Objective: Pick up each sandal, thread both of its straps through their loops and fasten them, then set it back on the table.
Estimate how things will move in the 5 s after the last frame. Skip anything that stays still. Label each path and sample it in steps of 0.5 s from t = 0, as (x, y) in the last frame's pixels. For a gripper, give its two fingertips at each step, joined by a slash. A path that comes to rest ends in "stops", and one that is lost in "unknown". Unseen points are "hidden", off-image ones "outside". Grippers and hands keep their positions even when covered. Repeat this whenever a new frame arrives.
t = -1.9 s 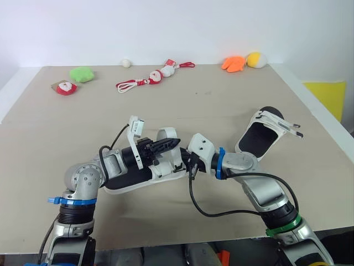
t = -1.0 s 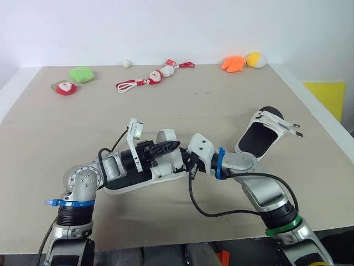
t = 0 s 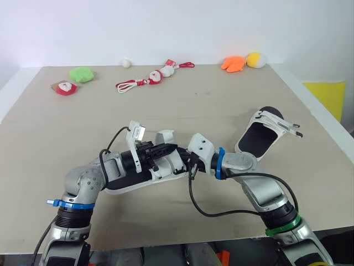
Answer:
left gripper: (178, 146)/(175, 145) (175, 148)/(173, 147) (178, 154)/(175, 152) (178, 164)/(169, 153) (180, 161)/(165, 148) (181, 155)/(172, 150) (181, 160)/(177, 159) (183, 168)/(181, 166) (164, 180)/(156, 172) (170, 184)/(159, 175) (183, 186)/(172, 177)

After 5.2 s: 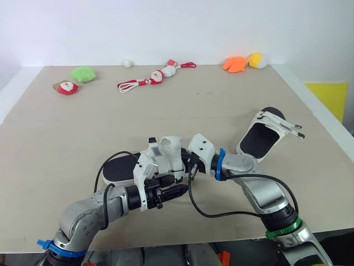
left gripper: (189, 187)/(176, 178) (182, 201)/(175, 195) (176, 215)/(173, 212) (150, 227)/(146, 203) (141, 194)/(141, 166) (160, 202)/(167, 180) (173, 205)/(185, 185) (181, 205)/(186, 198) (182, 190)/(183, 188) (171, 188)/(171, 185) (169, 172)/(169, 169)

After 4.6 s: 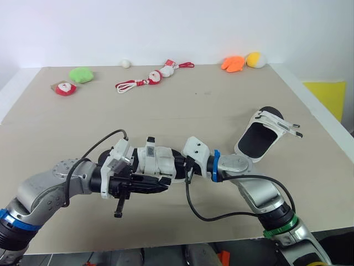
left gripper: (168, 188)/(168, 185) (170, 168)/(169, 165) (171, 148)/(169, 145) (174, 139)/(172, 137) (173, 137)/(171, 135) (172, 138)/(170, 136) (171, 140)/(168, 138) (169, 142)/(167, 140) (167, 143)/(164, 141) (163, 144)/(161, 142) (162, 145)/(158, 138)

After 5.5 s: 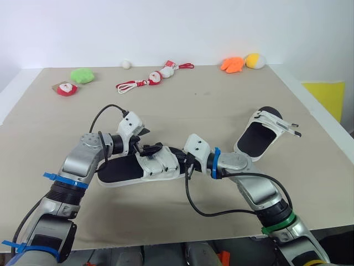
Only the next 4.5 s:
black and white strapped sandal: (145, 166) (145, 166) (145, 166) (146, 166) (147, 166) (118, 144) (69, 136) (70, 137) (75, 138) (74, 139)
left gripper: (161, 147)/(150, 131) (149, 147)/(137, 119) (138, 160)/(136, 132) (147, 157)/(147, 141) (157, 155)/(159, 151) (126, 130)/(127, 125) (69, 119)/(66, 113) (74, 125)/(64, 115) (88, 144)/(69, 126) (93, 165)/(77, 149)
right gripper: (164, 158)/(168, 150) (165, 157)/(171, 147) (178, 142)/(190, 129) (184, 132)/(193, 116) (191, 122)/(196, 103) (177, 119)/(188, 100) (165, 120)/(177, 100) (168, 122)/(180, 102) (188, 132)/(199, 113) (224, 152)/(232, 134)

